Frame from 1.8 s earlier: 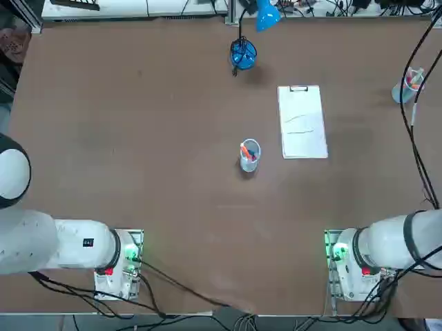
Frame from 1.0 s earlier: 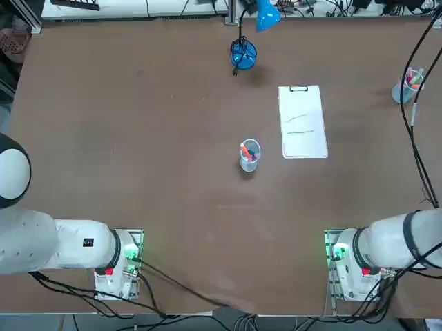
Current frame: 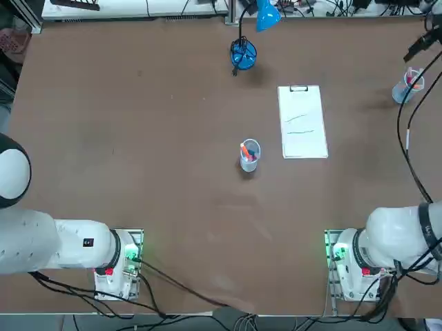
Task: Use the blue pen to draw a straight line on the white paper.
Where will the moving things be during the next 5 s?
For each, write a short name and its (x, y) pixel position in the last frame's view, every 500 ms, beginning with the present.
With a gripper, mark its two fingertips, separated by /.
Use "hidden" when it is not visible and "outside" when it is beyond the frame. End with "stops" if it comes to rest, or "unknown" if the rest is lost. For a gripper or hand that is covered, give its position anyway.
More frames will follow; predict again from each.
blue pen: (412, 85) (412, 85) (412, 85) (412, 85) (412, 85) (412, 85) (411, 85) (411, 86) (411, 85) (418, 76) (424, 59)
right gripper: (405, 60)/(423, 49) (407, 75)/(421, 66) (405, 86)/(421, 79) (404, 90)/(420, 84) (404, 91)/(419, 85) (403, 91)/(418, 85) (404, 91)/(414, 86) (404, 90)/(412, 86) (406, 86)/(413, 84) (415, 75)/(421, 73) (424, 53)/(428, 54)

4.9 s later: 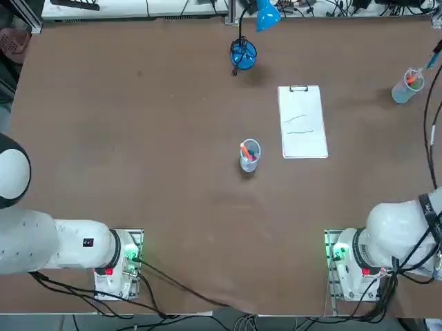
blue pen: (434, 57) (393, 63) (352, 69) (336, 84) (321, 99) (320, 108) (319, 118) (318, 124) (316, 128) (312, 130) (308, 131)
right gripper: (434, 52)/(439, 52) (392, 57)/(398, 57) (350, 62)/(357, 61) (334, 79)/(341, 78) (318, 96)/(325, 95) (317, 105)/(323, 104) (316, 115)/(322, 113) (314, 121)/(321, 120) (312, 124)/(318, 123) (308, 125)/(315, 124) (304, 126)/(311, 125)

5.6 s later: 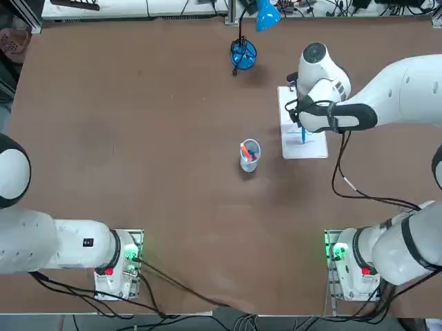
blue pen: (303, 132) (297, 134) (290, 135) (305, 111) (328, 82) (351, 67) (374, 64) (403, 56) (414, 61) (419, 70) (418, 77)
right gripper: (299, 126)/(306, 126) (292, 127)/(299, 127) (286, 127)/(292, 128) (300, 104)/(308, 103) (324, 76)/(332, 74) (346, 61)/(356, 58) (370, 57)/(379, 54) (398, 49)/(408, 45) (410, 54)/(419, 50) (415, 64)/(423, 60) (415, 68)/(424, 65)

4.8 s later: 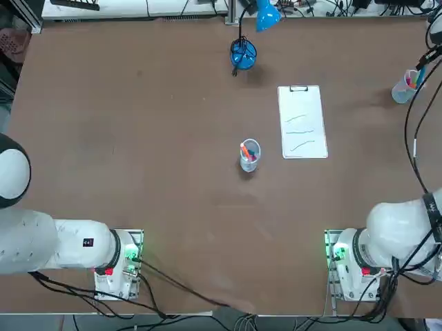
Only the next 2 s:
blue pen: (421, 74) (414, 79) (408, 83) stops

